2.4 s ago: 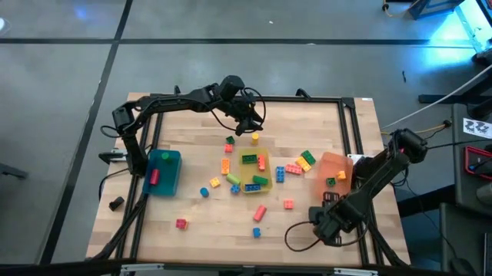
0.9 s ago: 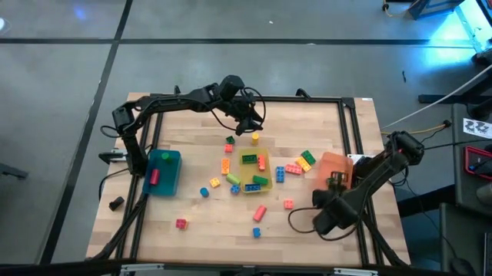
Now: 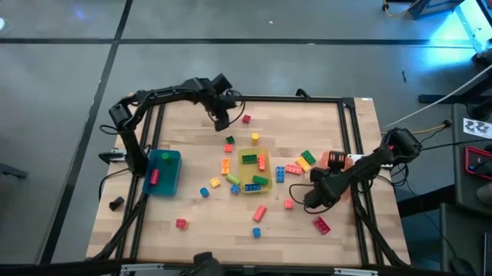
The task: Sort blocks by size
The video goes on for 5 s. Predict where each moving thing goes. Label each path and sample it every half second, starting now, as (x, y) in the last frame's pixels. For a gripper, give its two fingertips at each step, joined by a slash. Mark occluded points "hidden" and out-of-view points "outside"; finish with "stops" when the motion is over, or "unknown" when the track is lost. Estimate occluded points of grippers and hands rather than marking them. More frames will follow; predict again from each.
small coral square brick: (228, 148) (228, 148) (228, 148) (229, 148) (231, 149) (232, 149) (230, 151) (231, 148) (243, 136) (262, 121) (265, 120)
robot's left gripper: (228, 117)/(229, 125) (223, 138)/(223, 146) (225, 141)/(226, 149) (226, 143)/(226, 151) (228, 144)/(229, 152) (231, 145)/(230, 153) (233, 146)/(232, 154) (232, 148)/(231, 153) (243, 133)/(242, 140) (265, 117)/(265, 125) (268, 117)/(268, 124)
robot's right gripper: (335, 172)/(336, 163) (334, 172)/(336, 162) (333, 173)/(334, 163) (332, 173)/(334, 163) (332, 173)/(334, 163) (332, 173)/(334, 163) (332, 174)/(334, 164) (325, 172)/(329, 161) (308, 147)/(316, 139) (288, 127)/(296, 123) (272, 124)/(279, 119)

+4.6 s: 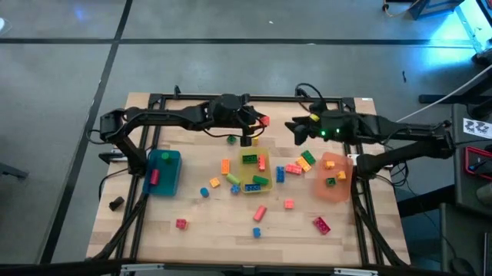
small coral square brick: (264, 121) (265, 120) (264, 121) (266, 123) hidden hidden hidden hidden hidden (329, 169) (329, 169)
small green square brick: (331, 182) (331, 182) (331, 182) (331, 182) (331, 182) (331, 182) (331, 182) (331, 183) (333, 190) stops
robot's left gripper: (266, 118)/(266, 125) (268, 117)/(268, 124) (267, 117)/(267, 125) (269, 123)/(269, 130) (269, 124)/(269, 132) (264, 124)/(264, 136) (258, 118)/(259, 129) (254, 111)/(255, 122) (246, 112)/(247, 123) (227, 122)/(228, 131) (233, 133)/(229, 142)
robot's right gripper: (285, 123)/(292, 119) (266, 124)/(273, 119) (266, 119)/(274, 114) (262, 123)/(269, 118) (263, 125)/(266, 123) (278, 133)/(282, 130) (325, 155)/(329, 151) (333, 168)/(337, 164) (332, 170)/(340, 162) (325, 167)/(330, 157) (313, 167)/(317, 156)

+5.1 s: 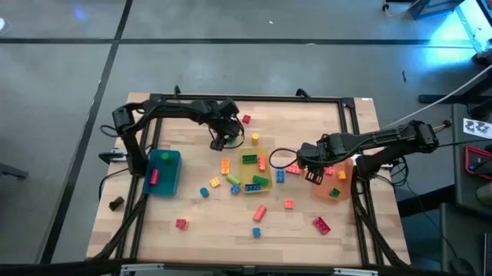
robot's left gripper: (234, 133)/(230, 142) (234, 136)/(230, 145) (232, 139)/(231, 142) (235, 132)/(234, 140) (223, 129)/(225, 137) (215, 129)/(220, 135) (215, 132)/(220, 139) (218, 132)/(222, 138) (221, 137)/(222, 139) stops

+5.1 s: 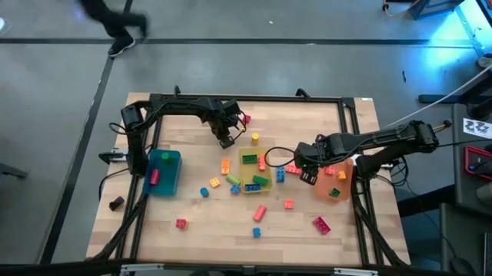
small green square brick: hidden hidden (252, 142) (257, 146) (262, 149) (263, 153) (264, 156) hidden hidden hidden hidden
robot's left gripper: (224, 137)/(224, 137) (232, 134)/(232, 134) (251, 139)/(251, 139) (257, 143)/(257, 143) (264, 145)/(264, 145) (265, 151)/(265, 151) (266, 150)/(266, 150) (267, 143)/(267, 143) (263, 121)/(263, 121) (254, 117)/(254, 117) (244, 107)/(244, 107)
robot's right gripper: (306, 167)/(310, 157) (307, 167)/(310, 157) (294, 154)/(296, 143) (268, 157)/(267, 145) (264, 159)/(261, 148) (261, 160)/(257, 151) (262, 159)/(261, 154) (278, 162)/(276, 157) (320, 165)/(320, 160) (334, 174)/(335, 167) (334, 182)/(338, 174)

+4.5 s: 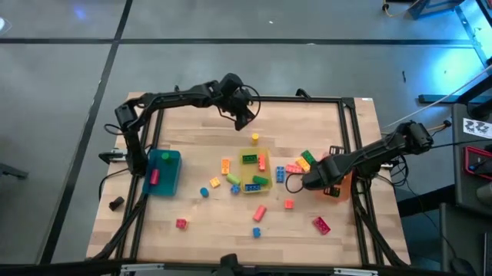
robot's left gripper: (254, 117)/(254, 117) (244, 107)/(244, 107) (221, 115)/(221, 115) (209, 123)/(209, 123) (206, 126)/(206, 126) (206, 126)/(206, 126) (206, 126)/(206, 126) (207, 129)/(207, 129) (217, 136)/(217, 136) (237, 156)/(237, 156) (252, 165)/(252, 165)
robot's right gripper: (334, 174)/(335, 167) (334, 182)/(338, 174) (312, 213)/(318, 208) (318, 224)/(325, 220) (316, 227)/(323, 222) (317, 226)/(320, 223) (286, 199)/(289, 194) (261, 177)/(262, 170) (254, 169)/(255, 162) (248, 167)/(249, 160) (246, 166)/(247, 158)

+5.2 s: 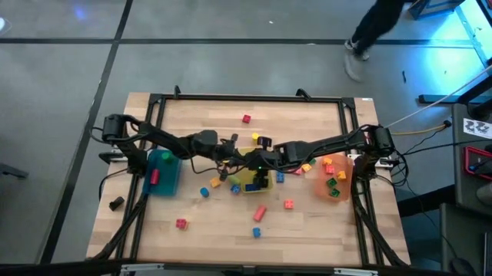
long coral brick: (293, 169) (293, 169) (293, 169) (293, 169) (293, 169) (293, 169) hidden hidden hidden (254, 167) (255, 168)
robot's left gripper: (251, 164)/(251, 164) (249, 161)/(249, 161) (249, 158)/(249, 158) (248, 150)/(248, 150) (217, 136)/(217, 136) (204, 134)/(204, 134) stops
robot's right gripper: (251, 166)/(251, 159) (254, 165)/(255, 158) (278, 164)/(280, 157) (277, 164)/(281, 154) (289, 170)/(293, 158) (289, 172)/(292, 161) (290, 172)/(291, 166) (286, 166)/(287, 160) (258, 161)/(260, 153) (272, 168)/(278, 160) (281, 178)/(287, 170)

